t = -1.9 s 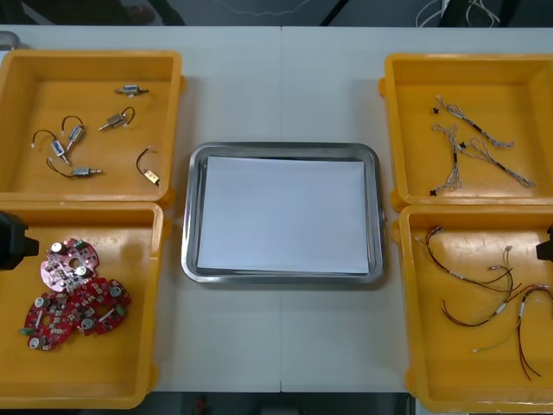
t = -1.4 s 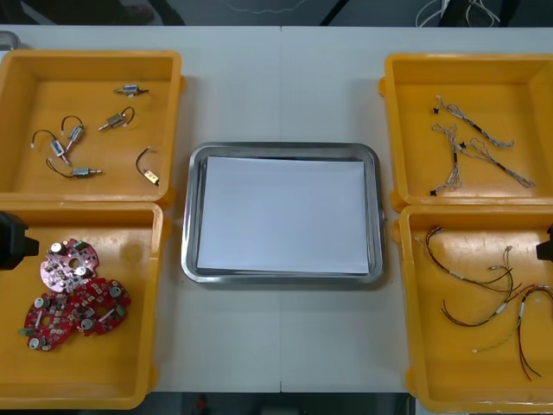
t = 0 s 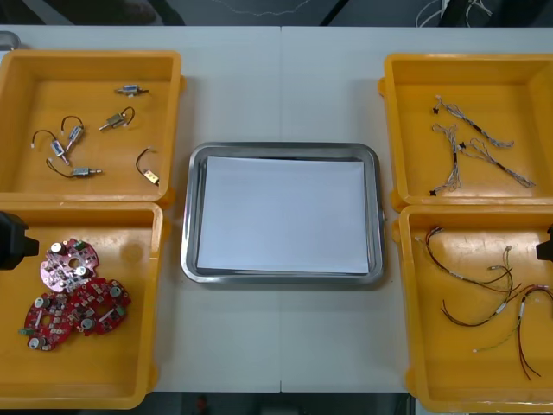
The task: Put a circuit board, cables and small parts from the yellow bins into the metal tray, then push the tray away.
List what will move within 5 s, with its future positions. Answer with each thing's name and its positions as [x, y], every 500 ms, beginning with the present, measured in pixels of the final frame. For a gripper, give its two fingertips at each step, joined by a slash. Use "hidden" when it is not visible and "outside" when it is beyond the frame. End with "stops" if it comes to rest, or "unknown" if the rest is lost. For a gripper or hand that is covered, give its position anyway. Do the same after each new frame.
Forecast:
multicolored wire harness: [523, 326] [523, 326] [523, 326] [523, 326] [523, 326] [523, 326] [523, 326] [523, 326] [523, 326] [525, 325] [534, 320]
robot's left gripper: [32, 250]/outside [32, 250]/outside [32, 250]/outside [32, 250]/outside [32, 254]/outside [26, 278]/outside [19, 286]/outside [33, 290]/[6, 282] [44, 304]/[18, 297] [58, 308]/[34, 301] [56, 310]/[33, 303]
robot's right gripper: [539, 253]/outside [539, 253]/outside [539, 253]/outside [539, 253]/outside [541, 257]/outside outside outside [528, 305]/outside [514, 319]/[544, 329] [501, 326]/[530, 335] [511, 324]/[511, 324]

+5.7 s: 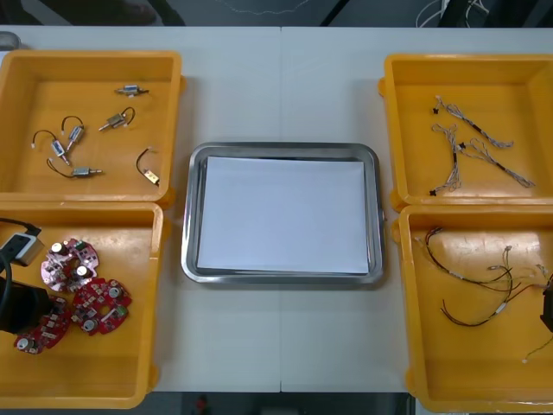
red circuit board: [43, 324] [65, 302] [86, 280] [108, 258] [170, 246] [213, 237] [227, 239] stops
multicolored wire harness: [548, 312] [543, 289] [539, 266] [534, 243] [519, 245] [517, 246] [518, 246] [516, 246] [454, 236] [383, 228] hidden
robot's left gripper: [49, 307]/[39, 304] [15, 297]/[6, 294] [18, 270]/[10, 265] [112, 242]/[107, 235] [178, 222]/[172, 216] [226, 218]/[220, 212] [236, 224]/[230, 218] [245, 229]/[227, 211] [231, 211]/[210, 195] [182, 169]/[156, 157] [108, 136]/[78, 132]
robot's right gripper: [551, 315]/[551, 315] outside outside [532, 246]/[533, 246] [514, 251]/[514, 251] [516, 252]/[516, 252] [516, 252]/[517, 252] [514, 252]/[515, 251] [446, 235]/[446, 234] [383, 230]/[383, 229] [333, 225]/[333, 225]

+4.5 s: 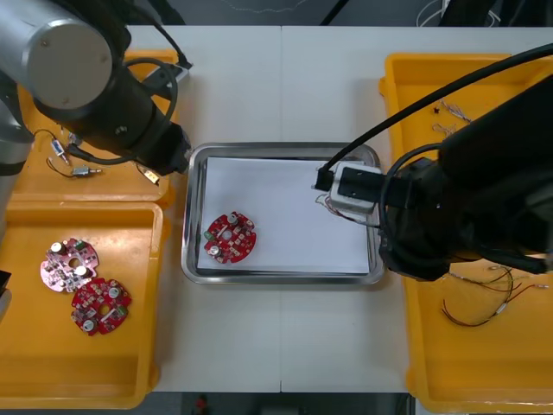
multicolored wire harness: [383, 228] hidden hidden [319, 234] stops
small silver solenoid: [56, 147] [56, 147] [56, 147] [56, 147] [56, 147] [56, 147] [56, 147] [56, 148] [60, 147] [66, 143] [91, 141]
robot's left gripper: [182, 169]/[156, 157] [108, 136]/[78, 132] [76, 131]/[47, 135] [69, 129]/[41, 135] [75, 144]/[48, 150] [75, 144]/[49, 150] [76, 153]/[51, 158] [70, 155]/[57, 158] [57, 158]/[48, 159] [49, 146]/[39, 146] [102, 150]/[91, 149]
robot's right gripper: [383, 230]/[383, 229] [333, 225]/[333, 225] [323, 230]/[323, 229] [322, 240]/[322, 239] [331, 253]/[330, 226] [359, 224]/[362, 194] [383, 177]/[397, 148] [461, 154]/[486, 130] outside outside outside

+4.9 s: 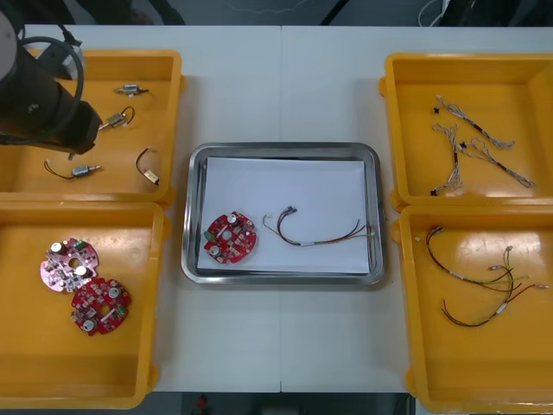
small silver solenoid: [71, 140] [174, 145] [213, 179] hidden [223, 188] stops
bundled white cable: [497, 163] [497, 163] [497, 163] [497, 163] [497, 163] [498, 161] [507, 154] [521, 138] [519, 117] [493, 106] [442, 134]
robot's left gripper: [85, 148]/[75, 146] [185, 156]/[175, 155] [224, 188]/[215, 186] [229, 195]/[221, 193] [240, 195]/[215, 190] [208, 158]/[179, 158] [139, 147]/[112, 140] [112, 128]/[87, 121] [92, 122]/[68, 113] [85, 128]/[62, 117] [89, 135]/[67, 124]
robot's right gripper: outside [548, 157]/outside [513, 162]/[534, 147] [504, 174]/[524, 160] [497, 177]/[516, 163] [502, 170]/[502, 170] [509, 170]/[509, 170] [532, 148]/[532, 147] [536, 132]/[536, 132] [509, 112]/[509, 112] [457, 138]/[457, 138]

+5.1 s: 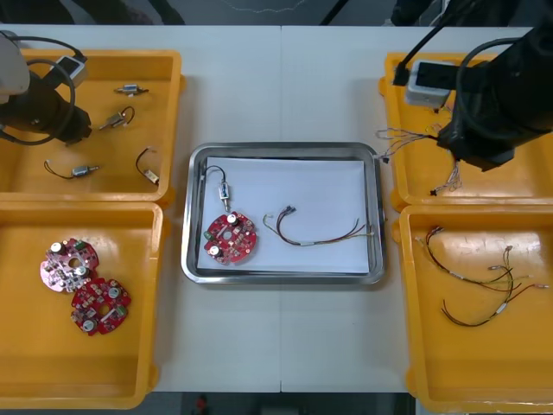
small silver solenoid: [74, 130] hidden hidden [63, 129] [65, 119] [92, 108] [163, 131] hidden hidden hidden hidden
bundled white cable: [431, 141] [357, 153] [327, 170] [321, 182] stops
robot's left gripper: [90, 134]/[68, 123] [93, 138]/[71, 127] [87, 134]/[80, 131] [66, 132]/[59, 128] [68, 126]/[58, 124] [95, 110]/[85, 106] [172, 127]/[162, 126] [229, 176]/[220, 173] [256, 188]/[248, 184] [255, 186]/[247, 183] [260, 187]/[236, 177]
robot's right gripper: [439, 144]/[439, 144] [365, 155]/[365, 154] [325, 172]/[325, 172] [328, 183]/[328, 181] [325, 197]/[328, 172] [333, 199]/[343, 174] [350, 175]/[370, 153] [414, 184]/[441, 173] [472, 197]/[502, 193] [497, 214]/[529, 214] [508, 223]/[541, 223]

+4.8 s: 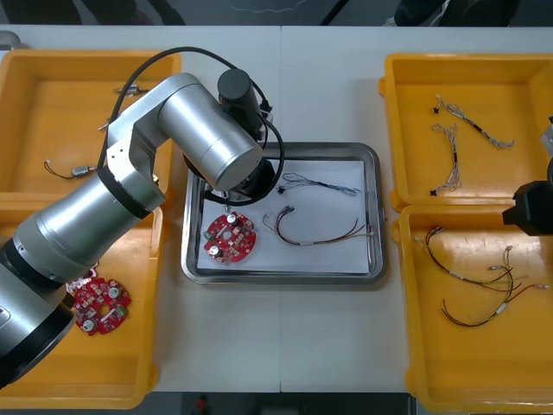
red circuit board: [230, 237] [230, 237] [230, 237] [230, 237] [230, 237] [230, 237] [230, 237] [230, 237] [230, 237] [231, 233] [228, 220]
small silver solenoid: [223, 188] [223, 188] [223, 188] [223, 188] [223, 188] [223, 188] [223, 188] [223, 188] [223, 188] [224, 186] [222, 174]
small silver solenoid: hidden [248, 183] [248, 183] [248, 183] [248, 183] [248, 183] [248, 183] [248, 183] [248, 183] [250, 181] [246, 169]
bundled white cable: [320, 184] [320, 184] [320, 184] [320, 184] hidden hidden hidden [320, 184] [320, 184] [321, 182] [317, 170]
metal tray with white liner: [283, 214] [283, 214] [283, 214] [283, 214] [283, 214] [283, 214] [283, 214] [283, 214] [283, 214] [283, 210] [280, 197]
robot's left gripper: [260, 187]/[237, 178] [247, 178]/[220, 170] [206, 139]/[175, 134] [111, 137]/[78, 138] [47, 178]/[13, 180] [25, 234]/outside [25, 251]/outside stops
robot's right gripper: [505, 220]/[538, 220] [510, 222]/[543, 223] [501, 225]/[533, 224] [428, 211]/[455, 198] [342, 231]/[363, 207] [290, 264]/[298, 233] [284, 287]/[286, 256] [287, 293]/[288, 264] [284, 296]/[285, 267] [285, 280]/[285, 272] [282, 264]/[282, 256]

